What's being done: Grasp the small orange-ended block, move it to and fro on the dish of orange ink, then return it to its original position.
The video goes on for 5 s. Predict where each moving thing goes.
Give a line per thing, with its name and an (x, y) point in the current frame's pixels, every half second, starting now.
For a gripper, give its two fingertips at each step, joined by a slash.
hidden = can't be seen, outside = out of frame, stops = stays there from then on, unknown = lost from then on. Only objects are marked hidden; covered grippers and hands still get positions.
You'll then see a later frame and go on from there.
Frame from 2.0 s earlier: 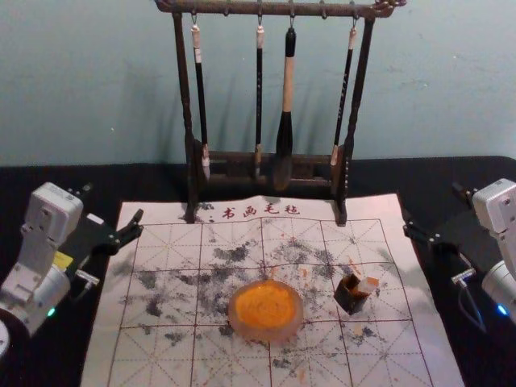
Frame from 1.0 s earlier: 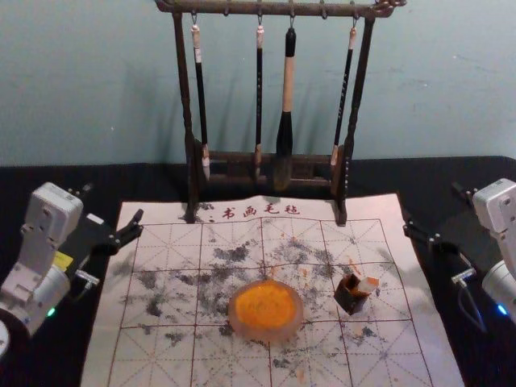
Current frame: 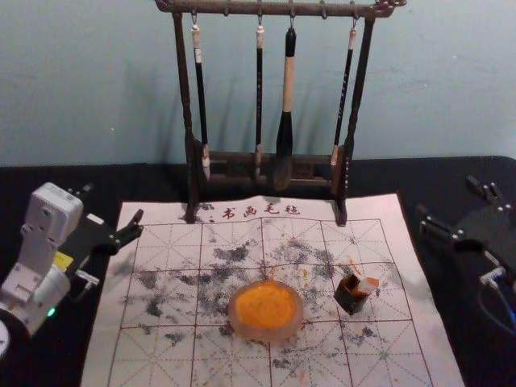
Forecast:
robot's right gripper: (421, 205)/(468, 179) (411, 253)/(451, 215) (386, 300)/(419, 257) (373, 307)/(403, 265) (366, 303)/(395, 262) (363, 302)/(389, 260) (360, 301)/(385, 260) (359, 302)/(385, 261) (360, 299)/(383, 262) (366, 290)/(377, 271) (373, 283)/(376, 279)

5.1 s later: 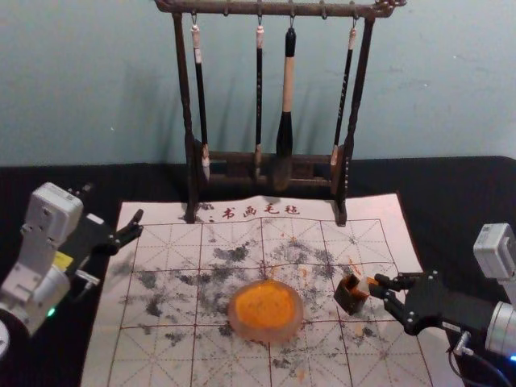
small orange-ended block: (361, 289) (361, 289) (360, 285) (365, 277) (367, 263) (339, 259) (306, 270) (289, 286) (281, 302) (271, 303) (276, 291)
robot's right gripper: (373, 283)/(376, 279) (373, 283)/(376, 279) (372, 279)/(374, 275) (380, 272)/(382, 267) (384, 253)/(387, 248) (352, 252)/(355, 247) (314, 260)/(316, 254) (299, 283)/(300, 277) (290, 299)/(291, 293) (281, 296)/(282, 290) (284, 279)/(285, 273)

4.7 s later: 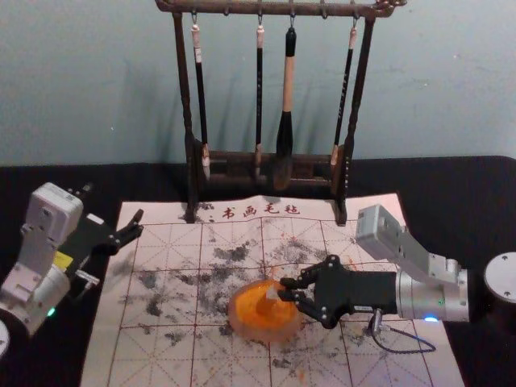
small orange-ended block: (271, 298) (279, 286) (277, 293) (275, 300) (270, 298) (272, 283) (287, 289) (279, 291) (271, 293) (272, 287) (281, 290)
robot's right gripper: (280, 289)/(281, 283) (290, 278)/(291, 272) (300, 290)/(302, 284) (291, 302)/(292, 296) (279, 295)/(280, 289) (282, 277)/(284, 271) (298, 284)/(299, 278) (298, 294)/(299, 288) (283, 294)/(284, 287) (283, 282)/(284, 276) (293, 285)/(294, 279)

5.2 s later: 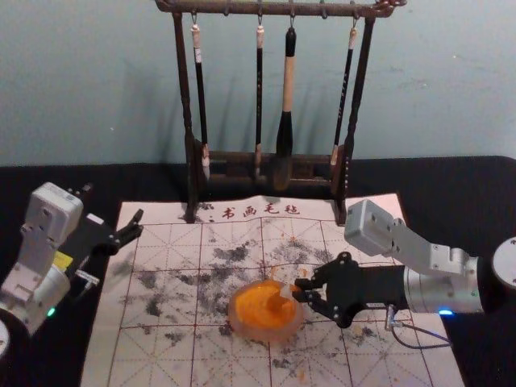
small orange-ended block: (285, 294) (276, 301) (270, 294) (278, 282) (288, 273) (324, 253) (360, 257) (370, 272) (366, 285) stops
robot's right gripper: (295, 291)/(296, 285) (286, 300)/(287, 293) (278, 288)/(279, 282) (289, 282)/(290, 276) (296, 275)/(297, 269) (338, 248)/(340, 242) (385, 251)/(389, 245) (386, 272)/(389, 267) (380, 283)/(383, 277) (382, 282)/(385, 277) (376, 285)/(379, 280)

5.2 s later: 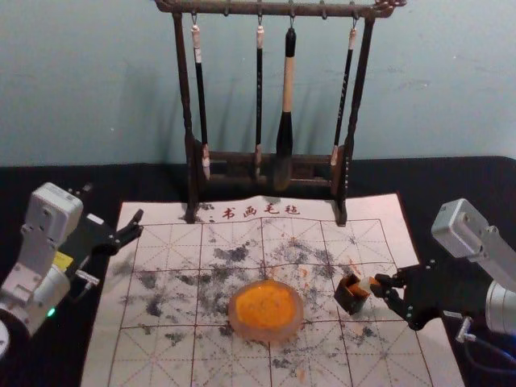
small orange-ended block: (363, 286) (359, 286) (356, 287) (356, 288) (356, 287) (355, 290) stops
robot's right gripper: (374, 284)/(377, 279) (369, 282)/(372, 277) (366, 285)/(368, 279) (366, 284)/(368, 279) (366, 284)/(368, 279) (365, 285)/(368, 278) (358, 294)/(370, 268) (355, 305)/(375, 259) (362, 234)/(398, 194) (414, 228)/(467, 203) (419, 253)/(471, 234)

